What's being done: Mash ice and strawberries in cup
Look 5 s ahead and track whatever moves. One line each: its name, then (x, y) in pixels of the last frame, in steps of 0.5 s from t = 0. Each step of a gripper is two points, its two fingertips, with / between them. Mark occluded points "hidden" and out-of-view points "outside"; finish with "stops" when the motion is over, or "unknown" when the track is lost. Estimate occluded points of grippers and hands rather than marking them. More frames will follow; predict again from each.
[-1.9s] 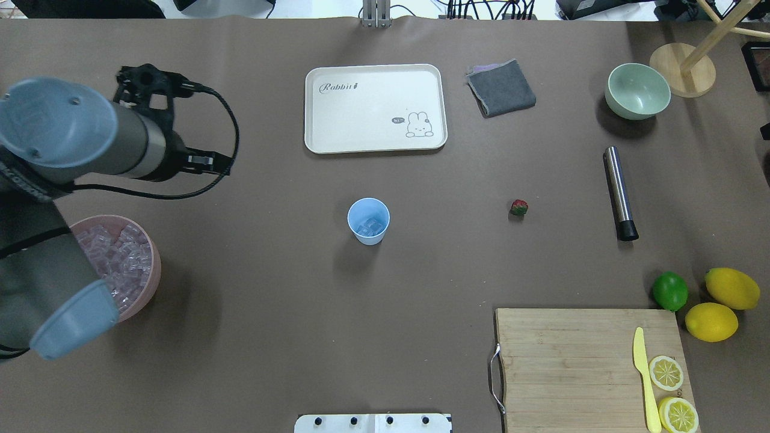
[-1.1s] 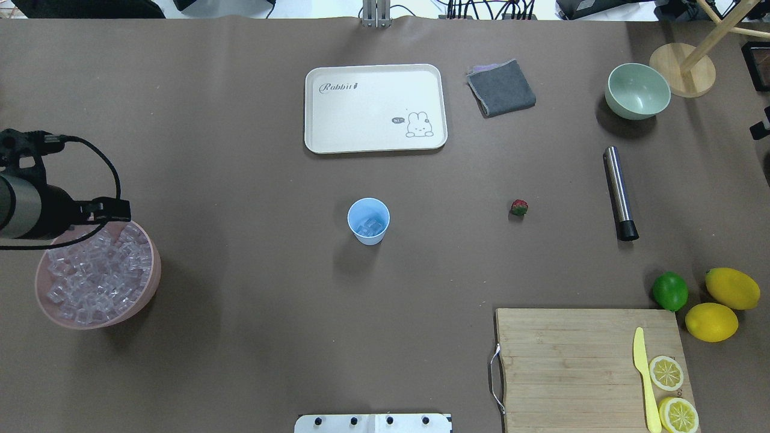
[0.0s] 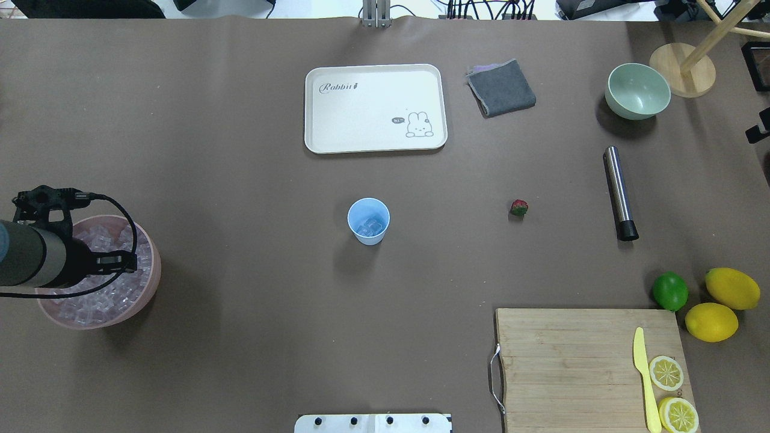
clear ice cube: (128, 269) (128, 269) (128, 270) (130, 272) (129, 274) (118, 276) (99, 247) (180, 202) (279, 192) (323, 204) (367, 216)
robot's left gripper: (91, 270)/(131, 266) (91, 273)/(128, 269) (96, 273)/(127, 270) (101, 277)/(131, 275) (105, 279)/(130, 277) (99, 281)/(114, 280) (80, 247)/(96, 245) (174, 188)/(188, 186) (288, 185)/(303, 184) (342, 190)/(357, 189) (360, 208)/(375, 208)

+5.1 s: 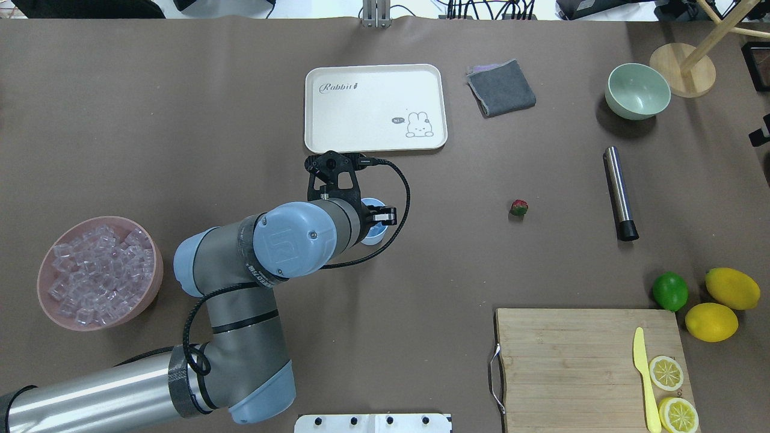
red strawberry: (519, 208) (519, 208) (519, 208) (519, 208) (519, 208) (519, 208) (519, 208) (518, 208) (514, 197) (497, 175) (411, 161)
robot's left gripper: (359, 211)/(379, 211) (333, 198)/(382, 198) (215, 131)/(268, 136) (125, 81)/(181, 82) (81, 76)/(139, 79) (73, 72)/(131, 77) (72, 72)/(130, 76) (73, 72)/(131, 76) (66, 68)/(124, 71) (36, 58)/(96, 60) outside/(21, 64)
robot's right gripper: (752, 142)/outside (732, 130)/outside (590, 150)/(640, 148) (529, 185)/(575, 182) (510, 206)/(553, 201) (504, 214)/(546, 208) (497, 213)/(538, 207) (496, 212)/(536, 206) (506, 208)/(523, 206) (491, 175)/(506, 173) (402, 165)/(419, 164)

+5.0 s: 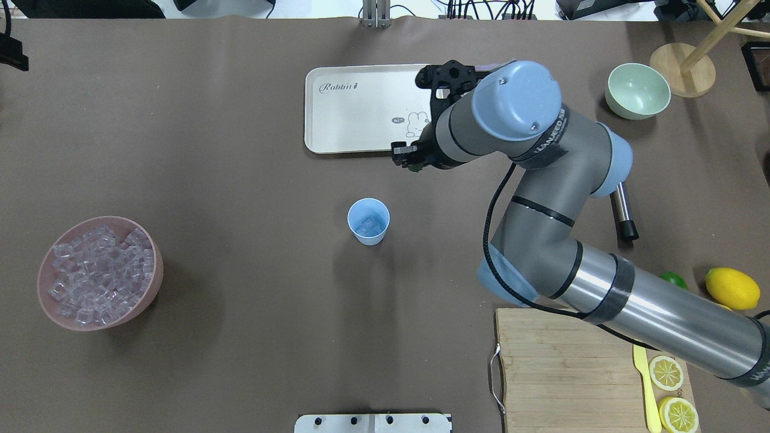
red strawberry: (411, 161) hidden hidden (361, 226) stops
steel muddler with black tip: (620, 194) (620, 194) (620, 194) (620, 194) (620, 194) (620, 194) (620, 194) (620, 194) (620, 194) (621, 185) (622, 171)
robot's left gripper: outside/(22, 64) outside outside outside outside outside stops
robot's right gripper: (403, 164)/(420, 163) (357, 206)/(374, 203) (355, 222)/(372, 219) (361, 200)/(408, 194) (494, 143)/(540, 136) (614, 142)/(659, 136) (616, 149)/(657, 146) (597, 163)/(637, 159) (597, 169)/(637, 166) (604, 171)/(625, 170) (605, 146)/(617, 145)

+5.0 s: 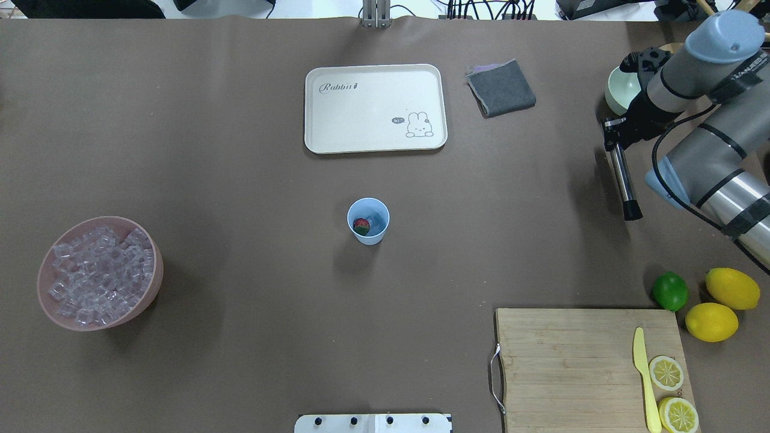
steel muddler with black tip: (622, 172) (599, 121) (576, 93) (493, 107) (413, 137) (375, 153) (362, 154) (357, 168) (358, 184) (358, 182) (354, 162)
robot's right gripper: (605, 147)/(617, 146) (587, 78)/(600, 77) (556, 62)/(568, 58) (480, 71)/(490, 65) (386, 110)/(397, 101) (346, 141)/(357, 132) (341, 134)/(351, 124) (342, 148)/(352, 138) (342, 167)/(353, 158) (337, 159)/(348, 150) (332, 115)/(344, 106)

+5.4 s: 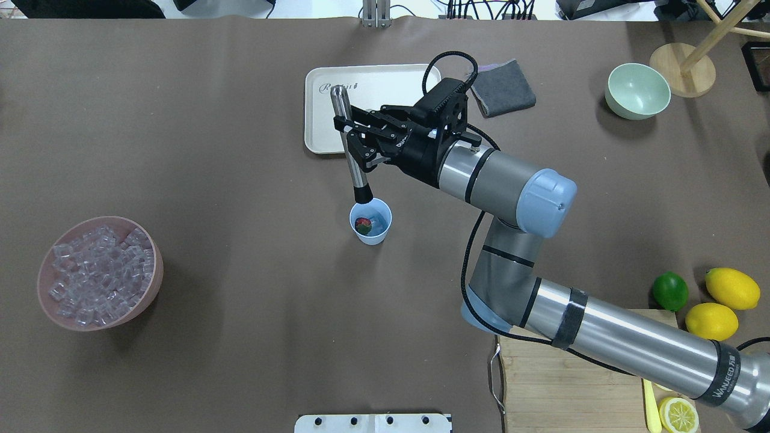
steel muddler with black tip: (351, 146) (356, 160) (360, 171) (352, 161) (342, 121) (378, 80) (483, 92) (598, 118) (629, 158) (636, 182) (633, 198)
robot's right gripper: (332, 121)/(344, 113) (337, 144)/(348, 135) (340, 150)/(351, 141) (336, 149)/(347, 141) (318, 93)/(331, 85) (351, 50)/(364, 44) (465, 57)/(478, 53) (582, 98)/(594, 98) (620, 143)/(633, 143) (625, 162)/(637, 162) (617, 175)/(632, 175)

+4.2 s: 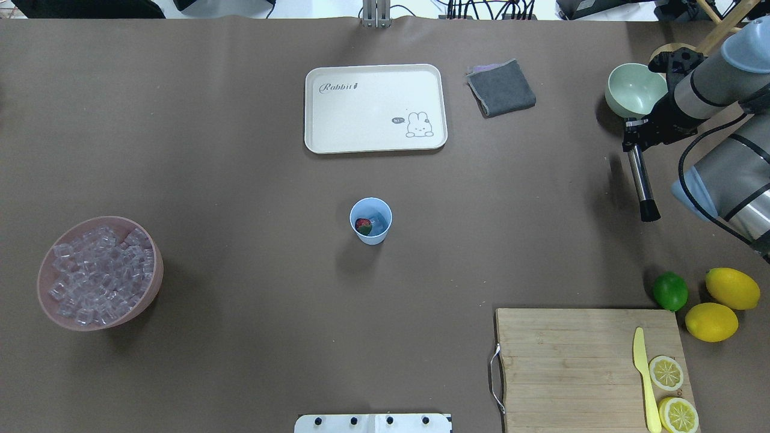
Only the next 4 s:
steel muddler with black tip: (639, 171) (635, 187) (632, 199) stops
robot's right gripper: (623, 150)/(635, 150) (624, 168)/(637, 168) (612, 176)/(634, 175) (619, 159)/(663, 157) (747, 145)/outside outside outside outside outside

